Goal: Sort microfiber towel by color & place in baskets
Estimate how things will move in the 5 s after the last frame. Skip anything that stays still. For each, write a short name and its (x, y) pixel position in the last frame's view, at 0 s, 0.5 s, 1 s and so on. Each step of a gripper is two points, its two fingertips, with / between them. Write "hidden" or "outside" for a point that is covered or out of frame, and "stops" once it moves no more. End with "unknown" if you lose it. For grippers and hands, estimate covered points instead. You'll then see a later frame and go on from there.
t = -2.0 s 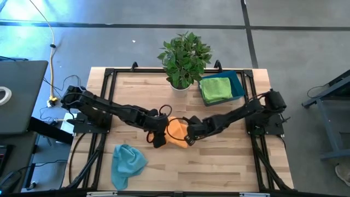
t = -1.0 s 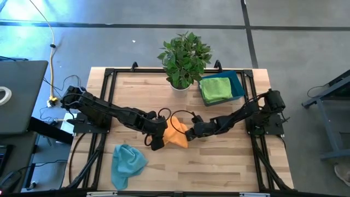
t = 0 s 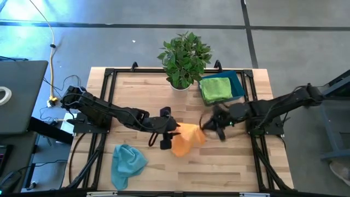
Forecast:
orange microfiber towel: (186, 138) (207, 133) (206, 134) (212, 136) (241, 112) (223, 107) (205, 102) (203, 100) (198, 99) (195, 106) (193, 104)
robot's left gripper: (180, 127)/(180, 133) (181, 121)/(182, 127) (187, 120)/(188, 126) (193, 120)/(193, 127) (194, 119)/(193, 126) (195, 115)/(195, 122) (195, 114)/(195, 121) (197, 104)/(197, 112) (199, 112)/(198, 120) (196, 122)/(195, 128) (199, 117)/(199, 124)
robot's right gripper: (200, 129)/(200, 129) (215, 141)/(215, 141) (212, 123)/(212, 123) (228, 135)/(228, 135) (234, 98)/(234, 98) (220, 103)/(220, 103) (208, 98)/(208, 98) (202, 96)/(202, 96) (199, 89)/(199, 89) stops

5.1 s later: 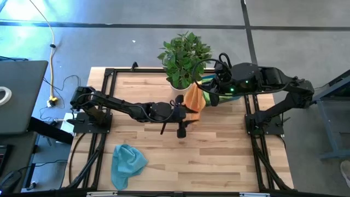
orange microfiber towel: (193, 103) (191, 101) (192, 105) (192, 103) (195, 107) (193, 116) (192, 123) (193, 123) stops
robot's left gripper: (198, 114)/(199, 121) (196, 107)/(198, 114) (197, 107)/(199, 114) (195, 110)/(196, 113) (195, 119)/(195, 119) (179, 131)/(179, 131) (175, 138)/(175, 138) (175, 137)/(175, 137) (180, 127)/(180, 127) (178, 120)/(178, 120) (177, 119)/(177, 119)
robot's right gripper: (197, 86)/(197, 86) (197, 85)/(197, 85) (197, 85)/(197, 85) (197, 85)/(197, 85) (204, 87)/(204, 87) (210, 115)/(210, 115) (203, 134)/(205, 131) (205, 143)/(204, 138) (192, 143)/(192, 138) (191, 142)/(192, 138) (203, 140)/(205, 136)

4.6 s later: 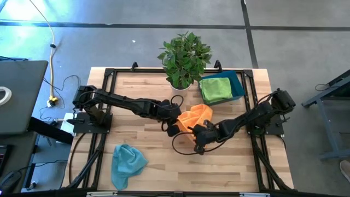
orange microfiber towel: (195, 123) (195, 123) (195, 122) (195, 122) (192, 126) (185, 118) (180, 111) (185, 111) (185, 105) (186, 98) (184, 112)
robot's left gripper: (178, 120)/(178, 120) (177, 119)/(177, 119) (176, 117)/(176, 117) (175, 121)/(175, 121) (171, 129)/(171, 129) (169, 103)/(169, 103) (170, 110)/(170, 110) (166, 82)/(166, 82) (170, 92)/(170, 92) (163, 75)/(163, 75) (164, 132)/(164, 132)
robot's right gripper: (193, 141)/(195, 137) (204, 141)/(205, 137) (207, 144)/(209, 140) (208, 143)/(208, 143) (208, 142)/(208, 142) (209, 113)/(209, 113) (209, 119)/(209, 119) (209, 95)/(209, 95) (211, 92)/(211, 92) (212, 77)/(212, 77) (212, 124)/(212, 124)

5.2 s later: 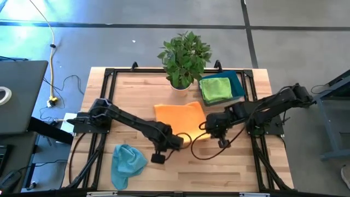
orange microfiber towel: (182, 122) (184, 132) (184, 126) (189, 112) (191, 97) (193, 92) (191, 98) (189, 99) (186, 99) (183, 99) (180, 108)
robot's left gripper: (163, 147)/(163, 147) (165, 158)/(165, 158) (166, 131)/(166, 131) (170, 106)/(170, 106) (167, 78)/(167, 78) (169, 88)/(169, 88) (168, 81)/(168, 81) (172, 130)/(172, 130) (171, 122)/(171, 122) (168, 90)/(168, 90) (167, 119)/(167, 119)
robot's right gripper: (212, 138)/(212, 138) (215, 147)/(215, 147) (210, 118)/(210, 118) (212, 91)/(212, 91) (218, 71)/(218, 71) (216, 73)/(216, 73) (219, 68)/(219, 68) (219, 110)/(219, 110) (213, 117)/(213, 117) (210, 79)/(210, 79) (205, 101)/(205, 101)

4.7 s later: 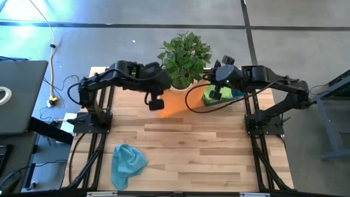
orange microfiber towel: (182, 99) (179, 114) (178, 131) (178, 150) (175, 148) stops
robot's left gripper: (165, 89)/(165, 89) (166, 133)/(166, 133) (173, 158)/(173, 158) (172, 177)/(172, 177) (159, 160)/(159, 160) (153, 149)/(153, 149) (150, 145)/(150, 145) (143, 145)/(146, 148) (156, 151)/(159, 154) (165, 159)/(167, 162) (168, 172)/(171, 175)
robot's right gripper: (208, 76)/(208, 76) (205, 118)/(205, 118) (209, 143)/(209, 143) (210, 158)/(210, 158) (196, 139)/(196, 139) (189, 127)/(189, 126) (187, 124)/(188, 122) (191, 123)/(192, 119) (194, 144)/(195, 140) (194, 147)/(195, 143) (196, 145)/(198, 141)

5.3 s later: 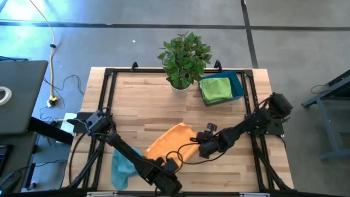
orange microfiber towel: (173, 148) (173, 149) (174, 150) (176, 151) (175, 151) (175, 150) (175, 149) (182, 142) (189, 136) (188, 138) (187, 139)
robot's left gripper: (174, 175)/(177, 178) (160, 166)/(162, 170) (156, 161)/(157, 165) (166, 163)/(166, 167) (166, 159)/(167, 164) (155, 165)/(156, 169) (168, 160)/(169, 164) (174, 157)/(175, 162) (170, 148)/(170, 153) (163, 136)/(163, 142) (161, 137)/(162, 143)
robot's right gripper: (199, 142)/(201, 137) (203, 142)/(205, 139) (200, 140)/(204, 138) (199, 141)/(204, 139) (201, 140)/(203, 139) (203, 139)/(203, 139) (202, 138)/(202, 138) (206, 128)/(206, 128) (210, 117)/(210, 117) (199, 121)/(199, 121) (197, 144)/(197, 144)

